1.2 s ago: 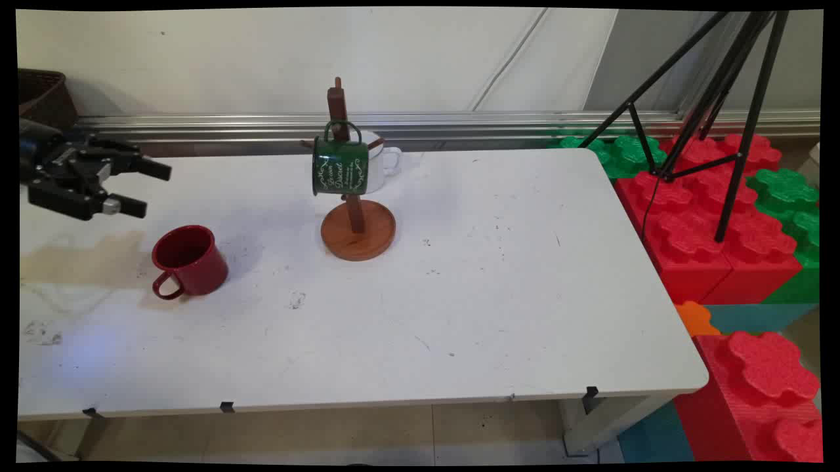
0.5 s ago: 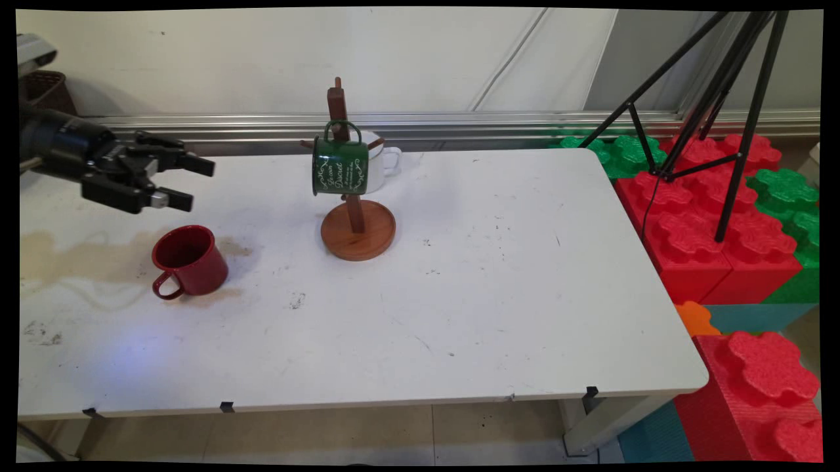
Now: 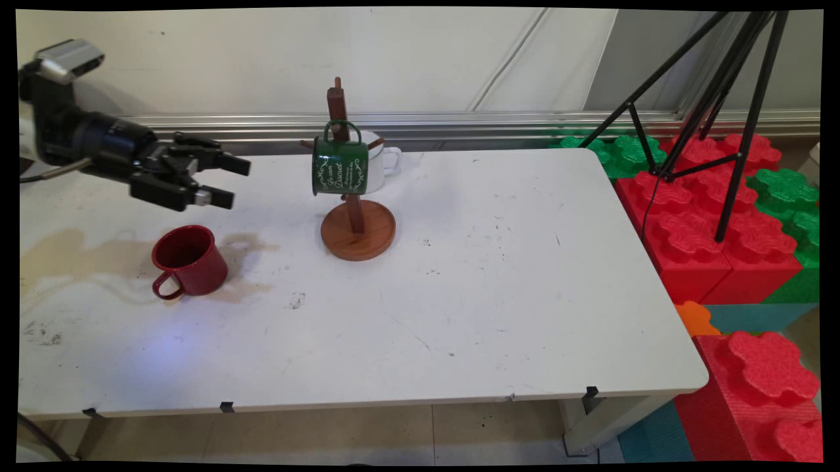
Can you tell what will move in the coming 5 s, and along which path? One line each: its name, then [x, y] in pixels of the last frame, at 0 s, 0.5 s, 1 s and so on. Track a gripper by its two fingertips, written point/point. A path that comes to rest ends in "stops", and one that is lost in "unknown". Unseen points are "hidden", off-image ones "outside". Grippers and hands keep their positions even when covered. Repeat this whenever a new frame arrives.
green patterned mug: [340, 165] [340, 165] [340, 165] [340, 165] [340, 165] [339, 165] [337, 165] [335, 165] [327, 167] [318, 169] [297, 173]
black robot gripper: [232, 201]/[249, 168] [264, 199]/[278, 167] [295, 198]/[306, 167] [324, 196]/[331, 166] [335, 194]/[341, 165] [347, 190]/[348, 177] [348, 189]/[348, 180] [345, 189]/[345, 181] [336, 192]/[337, 183] [325, 196]/[327, 186] [300, 204]/[303, 194]

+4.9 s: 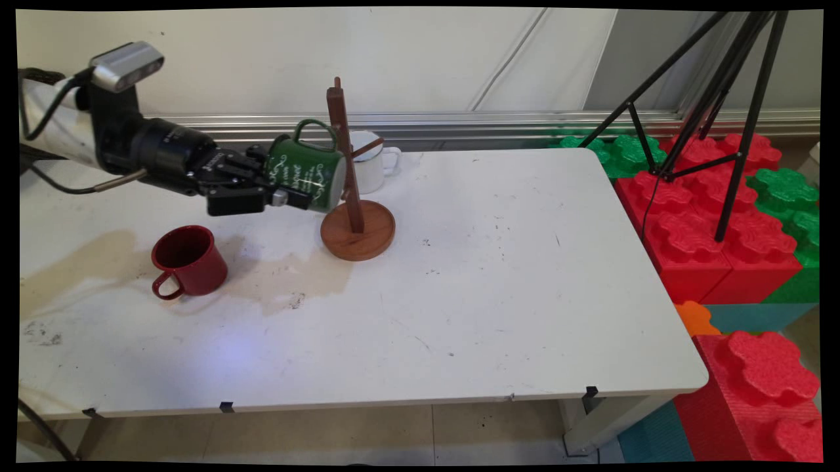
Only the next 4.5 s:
green patterned mug: [306, 172] [273, 178] [248, 173] [225, 167] [204, 162] [198, 170] [192, 178] [188, 187] [189, 199] [193, 205]
black robot gripper: [310, 202]/[312, 191] [273, 211]/[275, 200] [248, 205]/[251, 195] [224, 198]/[227, 190] [202, 193]/[205, 186] [195, 199]/[198, 192] [188, 204]/[191, 198] [182, 210]/[185, 205] [182, 220]/[185, 215] [180, 228]/[188, 214]

